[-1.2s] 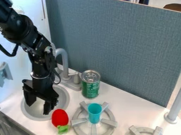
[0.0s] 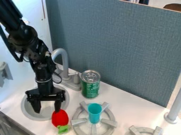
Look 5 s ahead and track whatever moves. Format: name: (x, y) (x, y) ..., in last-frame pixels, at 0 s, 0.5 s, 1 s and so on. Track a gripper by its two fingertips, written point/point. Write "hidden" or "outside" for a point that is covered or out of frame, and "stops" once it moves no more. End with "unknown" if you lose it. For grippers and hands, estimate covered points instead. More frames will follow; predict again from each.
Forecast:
red plush strawberry: (60, 121) (60, 121) (61, 120) (62, 120) (69, 123) (75, 126) hidden hidden hidden hidden hidden
black robot gripper: (38, 113)/(57, 112) (43, 117)/(62, 113) (48, 119)/(65, 116) (54, 121)/(69, 120) (61, 122)/(74, 125) (69, 123)/(79, 130) outside outside outside outside outside

